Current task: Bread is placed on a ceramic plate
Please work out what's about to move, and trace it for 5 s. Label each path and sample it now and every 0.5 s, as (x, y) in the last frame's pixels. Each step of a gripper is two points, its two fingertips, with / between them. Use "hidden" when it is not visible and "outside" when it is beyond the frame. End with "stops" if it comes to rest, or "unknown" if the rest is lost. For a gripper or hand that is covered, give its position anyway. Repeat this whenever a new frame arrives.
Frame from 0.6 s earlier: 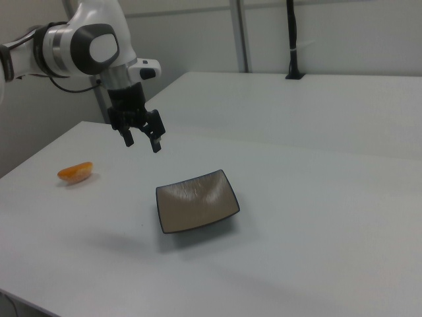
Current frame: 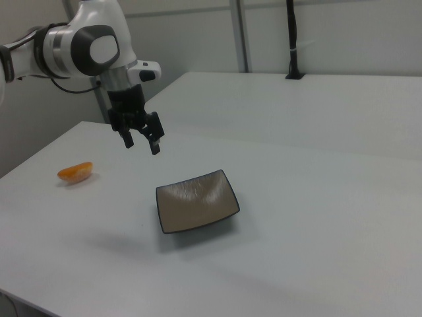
orange bread roll: (76, 173) (76, 173) (76, 173) (76, 173) (76, 173) (76, 173) (76, 172) (77, 172) (86, 158) (102, 150) (136, 160)
gripper: (156, 153)/(132, 147) (125, 157)/(108, 147) (96, 152)/(84, 138) (80, 156)/(70, 141) (81, 164)/(72, 149) (83, 171)/(74, 156) (83, 177)/(74, 163) (83, 174)/(80, 169) (86, 156)/(82, 152) (109, 149)/(105, 146) (142, 161)/(137, 159)

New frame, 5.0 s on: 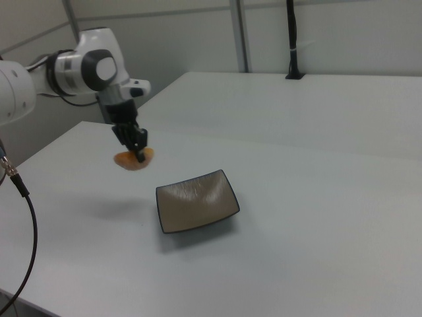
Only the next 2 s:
orange bread roll: (134, 159) (175, 183) (212, 204) (210, 205) (207, 205)
gripper: (140, 160)/(135, 158) (170, 176)/(160, 172) (175, 179)/(157, 172) (173, 162)/(155, 155) (159, 143)/(137, 136)

